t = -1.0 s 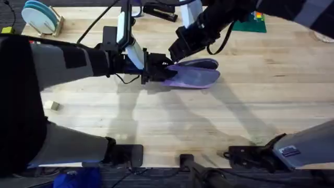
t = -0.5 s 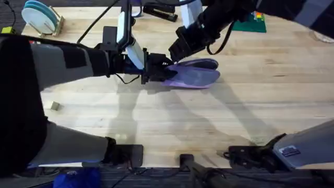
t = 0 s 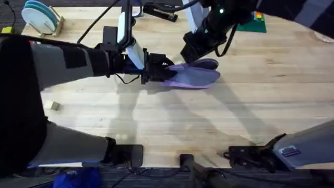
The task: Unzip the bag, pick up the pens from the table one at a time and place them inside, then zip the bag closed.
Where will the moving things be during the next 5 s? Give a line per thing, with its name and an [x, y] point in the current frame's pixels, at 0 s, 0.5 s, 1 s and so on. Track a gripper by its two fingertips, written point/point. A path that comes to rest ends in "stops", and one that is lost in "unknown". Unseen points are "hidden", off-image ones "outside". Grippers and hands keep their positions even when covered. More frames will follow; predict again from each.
robot's left gripper: [176, 70]/[176, 70] [176, 70]/[176, 70] [177, 70]/[177, 70] [177, 70]/[177, 70] [177, 71]/[177, 71] [177, 71]/[177, 71] [176, 71]/[176, 71] [176, 71]/[176, 71] [176, 70]/[176, 72] [176, 60]/[178, 82] [175, 60]/[178, 82]
robot's right gripper: [189, 60]/[189, 60] [207, 57]/[207, 57] [218, 56]/[218, 56] [224, 59]/[224, 59] [222, 73]/[222, 73] [230, 71]/[230, 71] [230, 67]/[230, 67] [234, 60]/[236, 60] [230, 48]/[257, 50] stops

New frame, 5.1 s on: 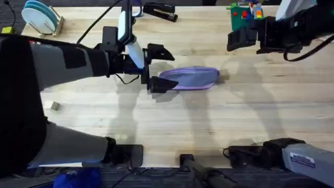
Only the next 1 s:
robot's left gripper: [174, 60]/[177, 81] [164, 46]/[174, 69] [130, 53]/[153, 74]
robot's right gripper: [231, 48]/[257, 50] [231, 54]/[258, 57] [215, 71]/[241, 63]

